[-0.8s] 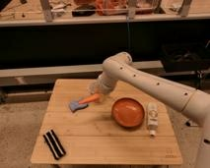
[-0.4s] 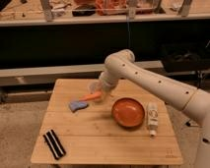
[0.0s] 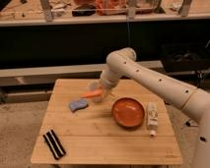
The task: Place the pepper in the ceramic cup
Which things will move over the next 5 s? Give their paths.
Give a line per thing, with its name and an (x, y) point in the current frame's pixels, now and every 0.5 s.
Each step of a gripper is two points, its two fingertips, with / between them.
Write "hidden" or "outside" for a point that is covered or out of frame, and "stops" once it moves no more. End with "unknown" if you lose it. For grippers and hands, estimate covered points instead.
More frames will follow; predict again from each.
orange pepper: (95, 93) (96, 89) (97, 87) (98, 85) (98, 83) (97, 83) (97, 83) (96, 82) stops
robot gripper: (101, 90)/(105, 96) (103, 86)/(106, 93) (104, 83)/(107, 91) (105, 82)/(108, 89) (105, 80)/(108, 87) (104, 80)/(107, 87) (103, 79)/(106, 86) (102, 78)/(106, 86) (102, 78)/(105, 85) stops

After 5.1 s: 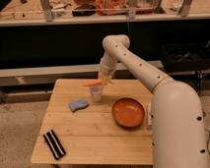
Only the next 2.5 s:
robot gripper: (100, 78)/(104, 85) (100, 78)/(104, 85) (100, 78)/(104, 85) (99, 77)/(103, 85) (98, 77)/(103, 85) (97, 76)/(103, 86)

